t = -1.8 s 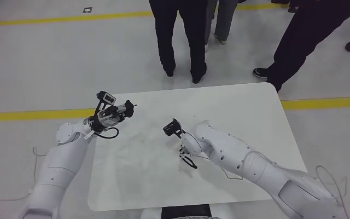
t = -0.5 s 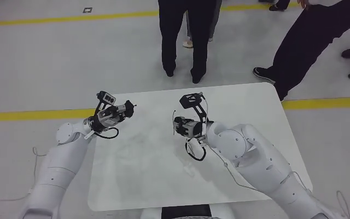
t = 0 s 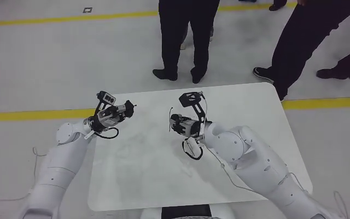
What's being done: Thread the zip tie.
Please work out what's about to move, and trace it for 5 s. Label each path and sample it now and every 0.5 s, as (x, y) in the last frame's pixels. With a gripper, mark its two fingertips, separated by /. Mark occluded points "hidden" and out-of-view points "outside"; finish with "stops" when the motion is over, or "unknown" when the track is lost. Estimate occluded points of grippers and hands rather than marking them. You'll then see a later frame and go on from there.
black zip tie: (170, 119) (160, 110) (159, 100) (162, 92) (160, 90) (158, 94) (155, 97) (151, 99) (147, 101) stops
black zip tie: (129, 107) (129, 107) (134, 110) (139, 112) stops
robot's left gripper: (133, 106)/(133, 105) (133, 106)/(133, 105) (138, 108)/(138, 107) (145, 110)/(144, 109) stops
robot's right gripper: (169, 121)/(169, 120) (156, 109)/(157, 109) (160, 103)/(160, 103) (161, 90)/(161, 90) (161, 90)/(161, 90) (159, 91)/(159, 91) (155, 97)/(155, 97) (146, 101)/(147, 101) stops

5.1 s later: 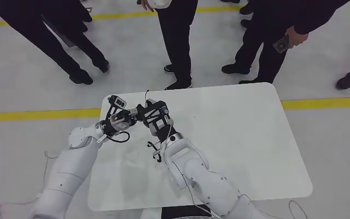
black zip tie: (145, 102) (145, 105) (146, 105) (146, 106) (147, 107) (147, 107) (142, 102) (134, 95) (131, 90) (134, 89) (134, 89)
black zip tie: (141, 111) (141, 111) (141, 111) (141, 111) (141, 111) (141, 111) (137, 108) (130, 102) (130, 102) (135, 101) (136, 101)
robot's left gripper: (145, 109)/(144, 109) (145, 109)/(144, 109) (145, 109)/(144, 109) (145, 109)/(144, 109) (145, 109)/(144, 109) (145, 109)/(144, 109) (136, 100)/(136, 100) (132, 98)/(131, 98) (132, 98)/(132, 98) (139, 99)/(139, 99) (139, 99)/(139, 98)
robot's right gripper: (146, 102)/(147, 101) (147, 104)/(147, 104) (146, 105)/(146, 105) (146, 107)/(146, 107) (146, 106)/(147, 106) (134, 119)/(168, 99) (137, 116)/(171, 93) (139, 117)/(169, 91) (137, 117)/(164, 89) (139, 110)/(165, 82) (140, 107)/(162, 84)

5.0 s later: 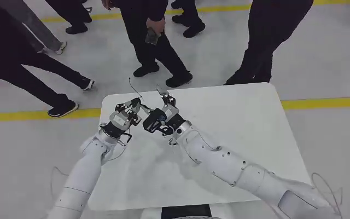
black zip tie: (134, 89) (135, 89) (134, 91) (134, 92) (144, 96) (151, 98) (154, 99) (154, 99) (153, 100) (153, 100) (154, 103)
robot's right gripper: (140, 107)/(162, 84) (142, 99)/(148, 93) (141, 98)/(145, 94) (145, 96)/(145, 96) (155, 96)/(155, 95) (162, 99)/(162, 98) (165, 99)/(165, 99) (167, 100)/(167, 100) (162, 112)/(182, 91) (178, 110)/(205, 84) (186, 108)/(214, 82)

